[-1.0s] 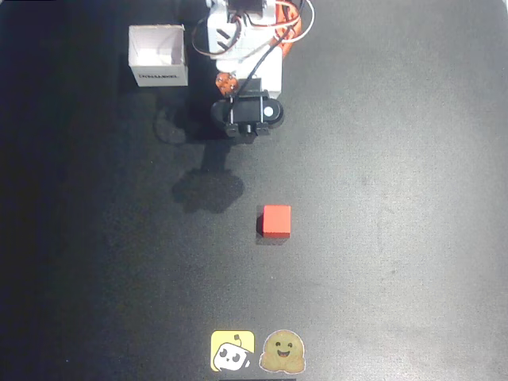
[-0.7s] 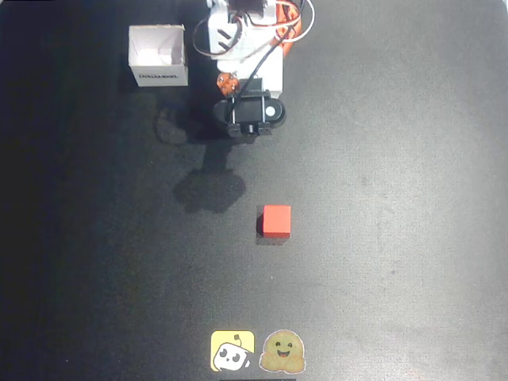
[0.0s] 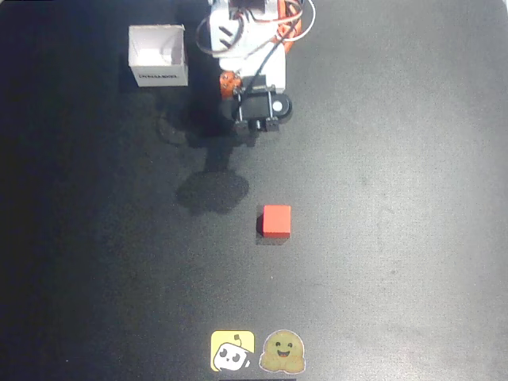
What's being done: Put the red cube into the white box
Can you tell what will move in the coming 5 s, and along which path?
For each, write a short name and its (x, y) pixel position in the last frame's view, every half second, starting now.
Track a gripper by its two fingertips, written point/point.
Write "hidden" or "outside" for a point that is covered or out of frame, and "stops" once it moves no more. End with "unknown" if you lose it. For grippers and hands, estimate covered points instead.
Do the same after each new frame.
red cube: (276, 221) (276, 221) (276, 221) (276, 221) (276, 221) (277, 221) (273, 213) (245, 173) (168, 81) (151, 40) (156, 57)
gripper: (260, 121)/(245, 122) (269, 120)/(251, 122) (291, 155)/(272, 158) (294, 179)/(263, 183) (295, 200)/(263, 203) (298, 207)/(275, 209) (299, 210)/(283, 211) (261, 167)/(245, 163) (191, 81)/(180, 70) (175, 49)/(168, 36) (169, 50)/(151, 30)

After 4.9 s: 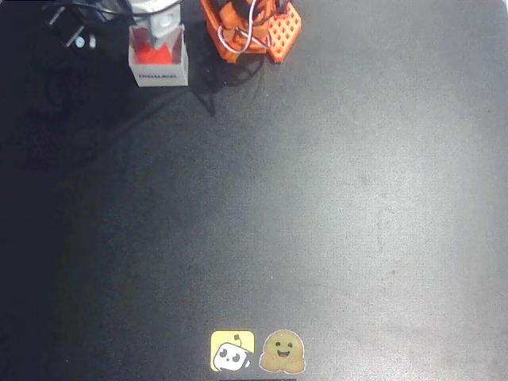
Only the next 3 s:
red cube: (153, 56) (167, 58) stops
gripper: (171, 49)/(155, 29) (163, 76)/(163, 76) (268, 155)/(268, 155) (263, 123)/(263, 123) stops

